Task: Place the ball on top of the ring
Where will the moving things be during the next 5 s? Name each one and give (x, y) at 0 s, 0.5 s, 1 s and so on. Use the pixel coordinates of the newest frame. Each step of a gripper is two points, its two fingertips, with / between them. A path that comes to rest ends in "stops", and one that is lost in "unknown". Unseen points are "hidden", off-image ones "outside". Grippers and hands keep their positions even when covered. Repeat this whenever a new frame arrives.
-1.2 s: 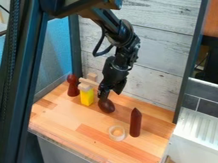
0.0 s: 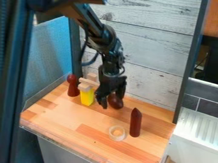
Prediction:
dark brown wooden egg-shaped ball: (115, 101) (114, 102) (112, 103) (110, 104) (108, 107) (111, 102) (106, 93) (101, 88) (100, 93) (103, 105) (108, 110)
black robot gripper: (105, 108)/(120, 100) (104, 107)/(118, 99) (103, 106)/(116, 99) (104, 108)/(115, 102) (103, 111)/(114, 105) (104, 106)/(117, 101) (99, 95)/(113, 91) (94, 90)/(108, 87) (92, 93)/(107, 91) (94, 105)/(110, 103) (99, 111)/(114, 108)

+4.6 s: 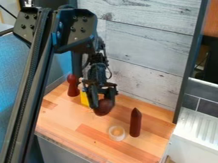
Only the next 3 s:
dark brown wooden egg-shaped ball: (103, 107) (109, 110) (112, 111) (115, 119) (118, 125) (120, 124) (119, 127)
long thin wooden plank: (90, 82) (90, 82) (90, 82) (90, 82) (90, 82) (89, 81) (91, 105)
black robot gripper: (95, 108)/(110, 105) (100, 112)/(115, 109) (104, 113)/(119, 109) (107, 121)/(122, 117) (109, 127)/(124, 122) (112, 126)/(126, 121) (111, 127)/(125, 123)

